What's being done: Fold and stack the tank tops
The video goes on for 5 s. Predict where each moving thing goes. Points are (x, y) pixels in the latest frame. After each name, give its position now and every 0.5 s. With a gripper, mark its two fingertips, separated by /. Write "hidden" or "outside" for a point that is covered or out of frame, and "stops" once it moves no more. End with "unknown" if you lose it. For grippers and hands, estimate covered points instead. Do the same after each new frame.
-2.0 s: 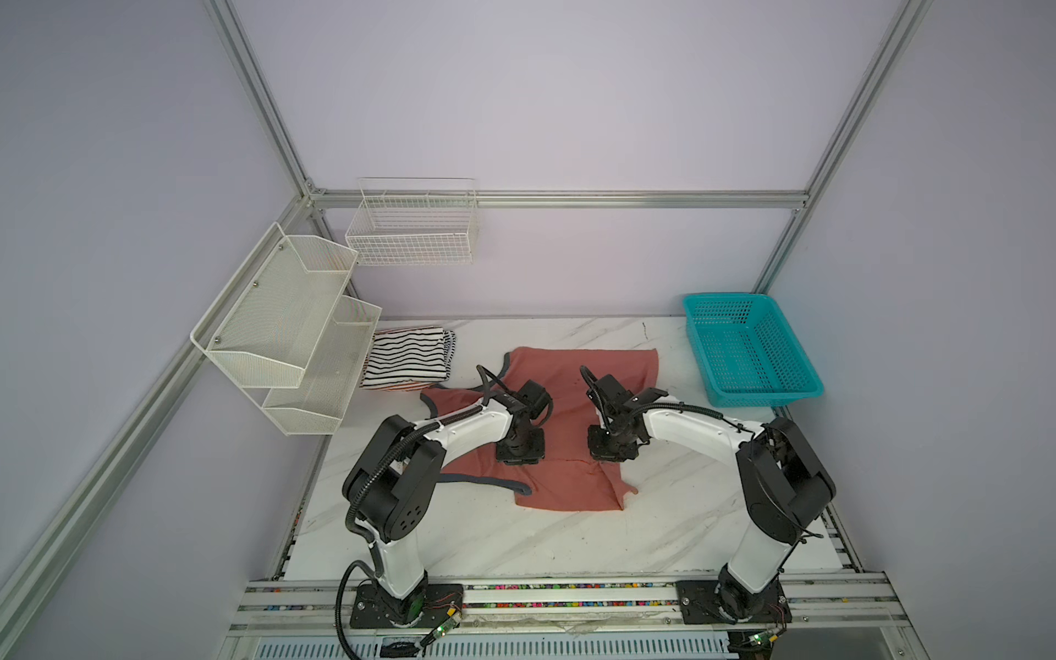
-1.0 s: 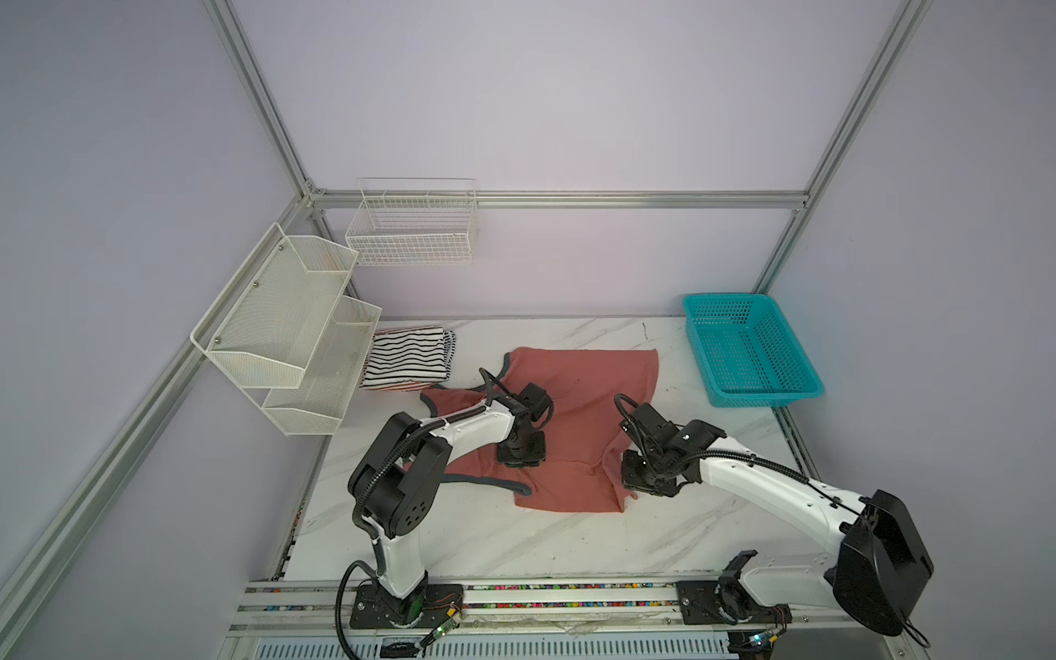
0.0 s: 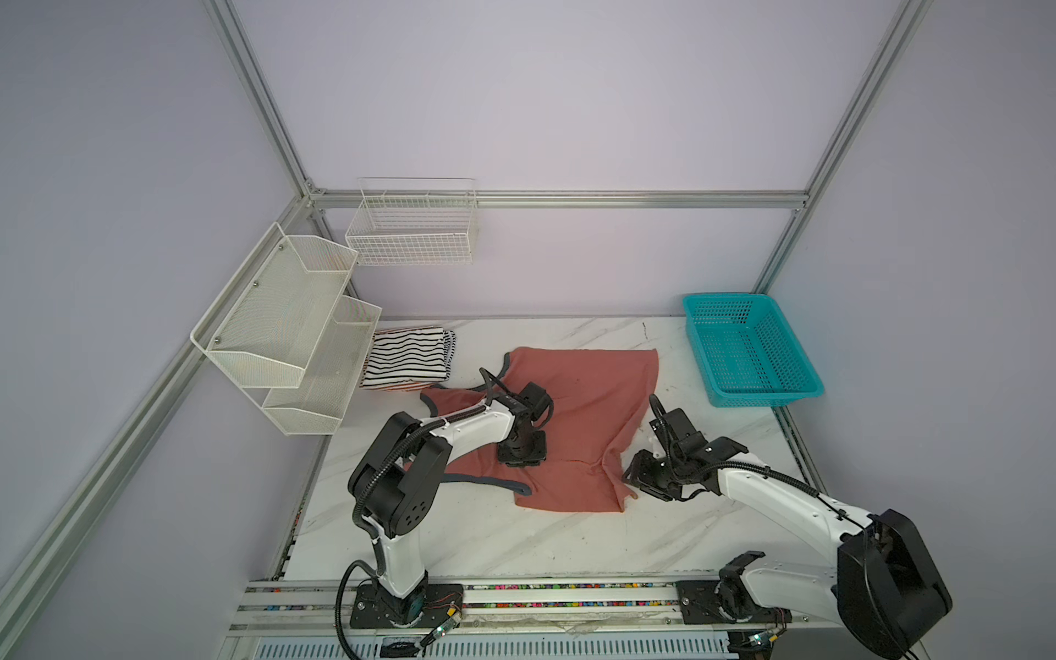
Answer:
red tank top with grey trim: (549, 427) (549, 427) (549, 427) (550, 428) (552, 429) (555, 430) (558, 430) (558, 437) (558, 448) (558, 449) (559, 436)
robot's left gripper: (526, 464)/(536, 464) (527, 464)/(537, 463) (527, 464)/(537, 463) (527, 464)/(537, 463) (526, 464)/(536, 464) (525, 465)/(534, 464) (524, 467)/(532, 466) (515, 475)/(524, 474) (517, 455)/(528, 454) (516, 416)/(525, 414) (505, 411)/(514, 409)
robot's right gripper: (623, 479)/(639, 488) (620, 488)/(635, 497) (616, 489)/(631, 499) (616, 491)/(626, 498) (631, 494)/(632, 494) (661, 490)/(662, 491) (663, 505)/(665, 505) (659, 507)/(674, 510) (630, 471)/(648, 475) (621, 428)/(634, 432) (620, 401)/(631, 406)

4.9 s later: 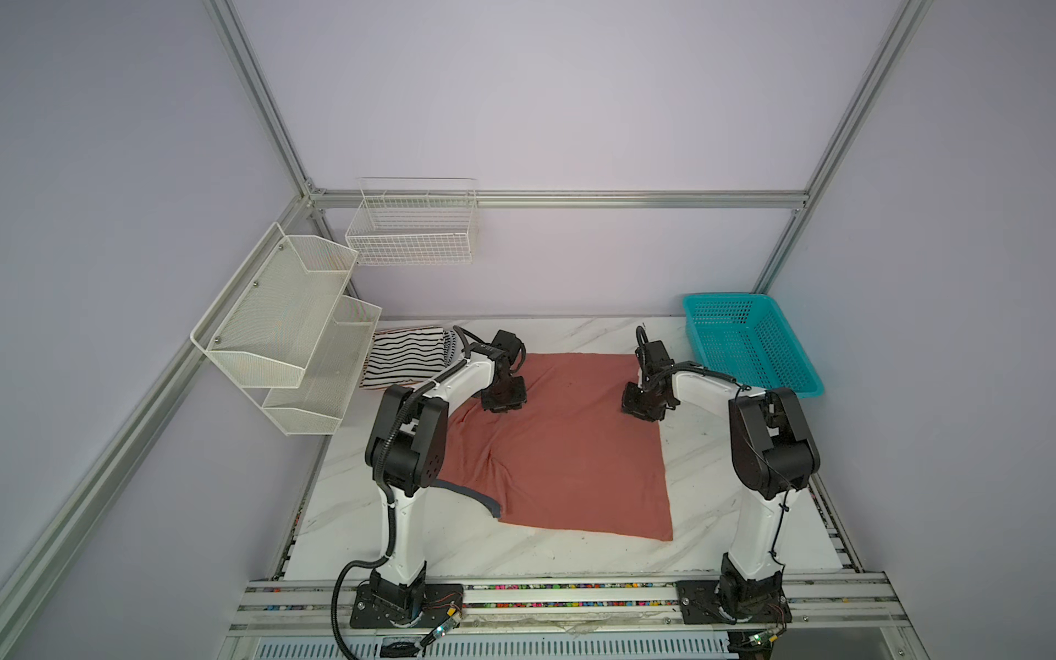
red tank top with grey trim: (559, 442) (559, 419) (554, 414) stops
robot's left gripper: (508, 410)/(518, 408) (495, 398)/(504, 395) (496, 386)/(505, 384) (511, 410)/(523, 410) (488, 477)/(506, 477) (491, 482)/(511, 480) (496, 485)/(517, 482) (498, 486)/(518, 483) (502, 490)/(518, 487) (509, 487)/(511, 487) (499, 494)/(501, 494)
robot's right gripper: (622, 410)/(634, 415) (613, 383)/(624, 387) (615, 387)/(630, 391) (632, 437)/(647, 439) (662, 480)/(680, 486) (662, 484)/(680, 491) (661, 491)/(680, 499) (656, 491)/(675, 499) (658, 490)/(664, 493) stops

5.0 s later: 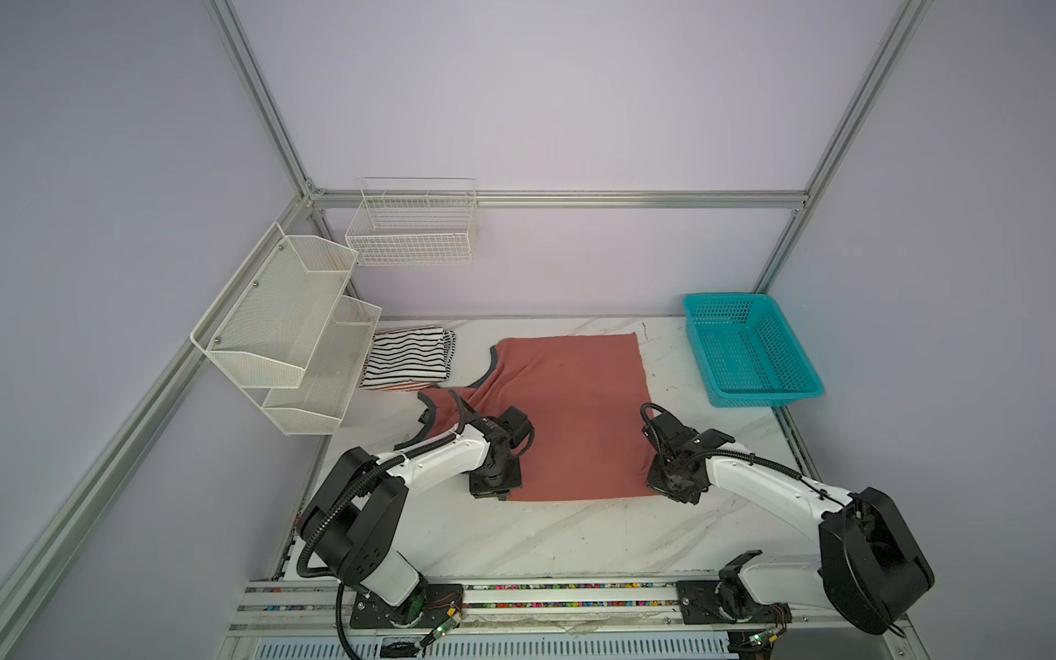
red tank top with grey trim: (549, 419) (548, 421) (546, 421) (548, 407) stops
robot's left gripper: (499, 494)/(501, 494) (493, 503)/(493, 502) (485, 499)/(486, 499) (489, 460)/(490, 460) (495, 430)/(495, 430) (492, 423)/(500, 424) (486, 396)/(503, 396) (456, 427)/(469, 426) (451, 468)/(466, 467) (438, 469)/(452, 466) (424, 469)/(439, 465)
robot's right gripper: (665, 489)/(666, 490) (667, 489)/(668, 490) (669, 469)/(670, 470) (664, 436)/(665, 437) (659, 414)/(661, 415) (652, 398)/(654, 399) (651, 385)/(667, 390) (641, 392)/(651, 395) (627, 410)/(638, 413) stops

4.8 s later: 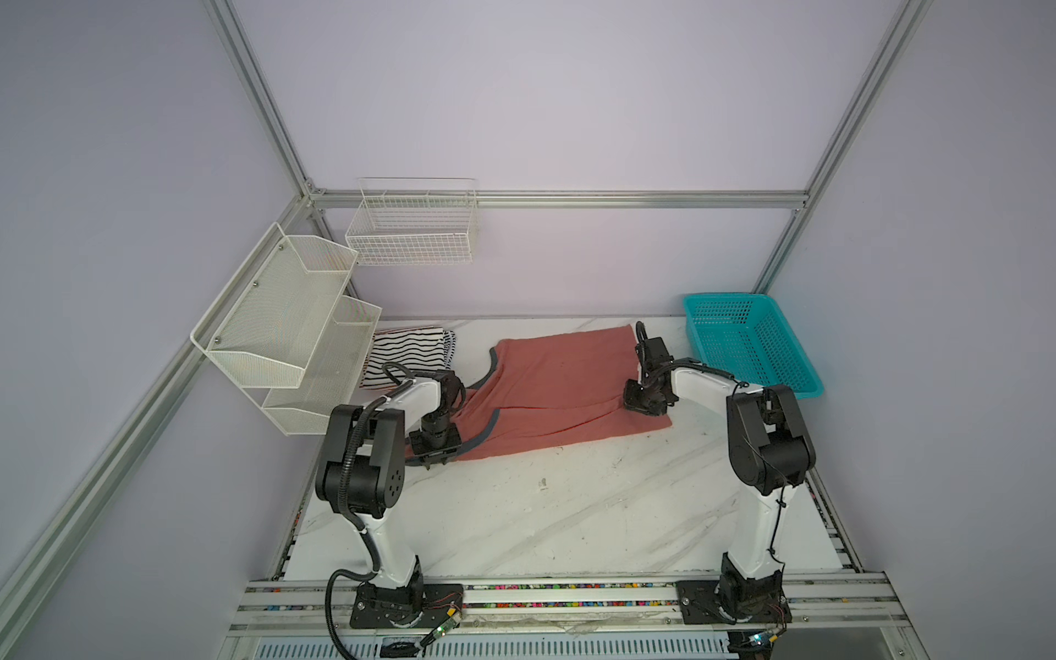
red tank top with grey trim: (544, 396) (554, 406) (560, 414) stops
robot's left gripper: (429, 468)/(443, 464) (423, 471)/(437, 467) (410, 484)/(426, 480) (443, 397)/(460, 391) (509, 357)/(523, 354) (515, 344)/(529, 341) (515, 350)/(528, 347) (511, 351)/(525, 348) (511, 353)/(526, 351) (516, 353)/(521, 352) (520, 348)/(520, 348)
robot's right gripper: (626, 406)/(638, 410) (637, 424)/(654, 429) (652, 450)/(670, 456) (643, 375)/(661, 381) (652, 359)/(668, 364) (658, 357)/(675, 363) (656, 350)/(673, 357) (661, 354)/(667, 356) (663, 355)/(664, 355) stops

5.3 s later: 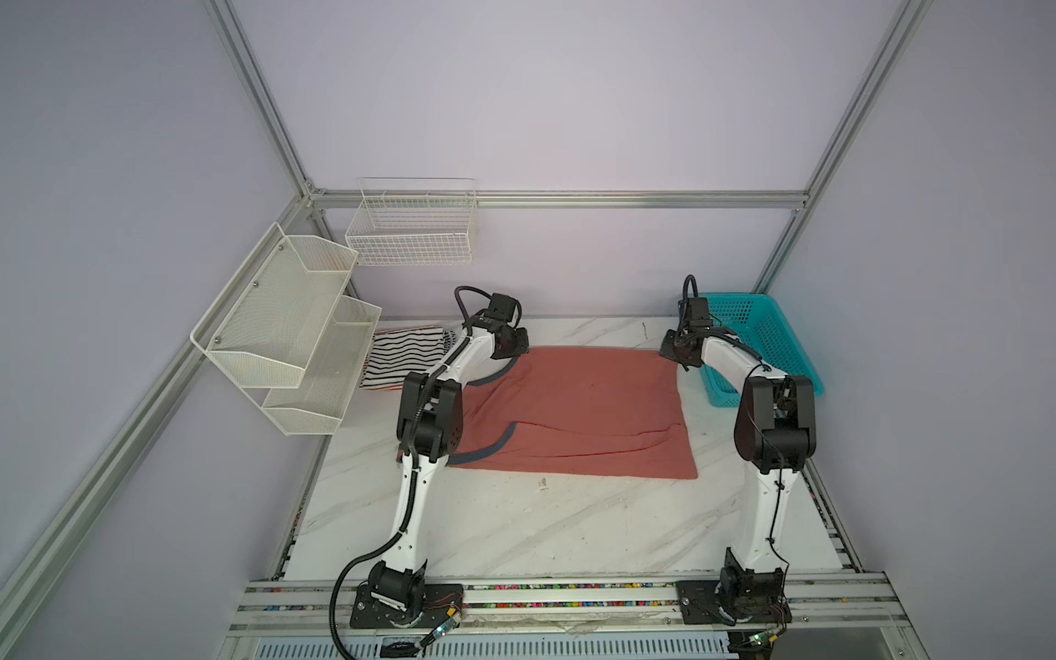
red tank top with grey trim: (561, 414) (559, 422) (556, 429) (555, 430) (554, 431) (554, 431) (554, 430) (554, 430) (560, 441) stops
robot's left gripper: (520, 348)/(520, 348) (518, 364)/(518, 364) (512, 385)/(513, 385) (507, 406)/(514, 405) (499, 403)/(512, 402) (482, 362)/(500, 361) (462, 378)/(481, 377) (447, 410)/(464, 407) (431, 417)/(449, 413) (429, 394)/(449, 389) (432, 400)/(450, 397)
robot's right gripper: (674, 351)/(675, 351) (681, 368)/(681, 369) (684, 396)/(685, 396) (685, 409)/(689, 411) (682, 407)/(693, 412) (646, 405)/(656, 409) (626, 406)/(636, 409) (627, 405)/(637, 408) (640, 412)/(651, 416) stops

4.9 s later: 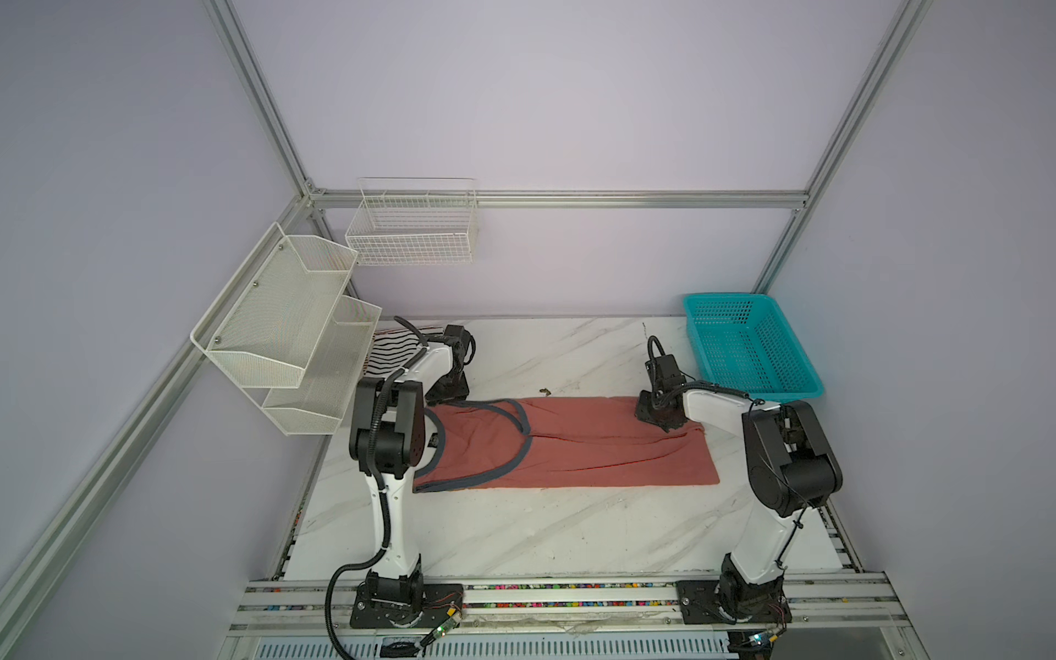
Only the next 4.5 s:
red tank top with grey trim: (563, 442) (563, 442) (563, 442) (561, 439) (566, 444) (568, 446) (568, 447) (573, 445) (580, 443) (588, 441)
robot's left gripper: (433, 404)/(451, 400) (432, 399)/(446, 396) (439, 398)/(440, 398) (429, 381)/(429, 381) (423, 413)/(423, 413) (410, 412)/(427, 405) (474, 421)/(485, 418) (482, 432)/(489, 430) (487, 421)/(492, 420) (508, 386)/(513, 386)
robot's right gripper: (642, 413)/(654, 417) (642, 414)/(654, 418) (643, 415)/(654, 419) (643, 416)/(655, 420) (644, 417)/(656, 421) (646, 422)/(660, 427) (640, 418)/(657, 422) (638, 431)/(653, 434) (641, 440)/(657, 443) (643, 465)/(659, 469)

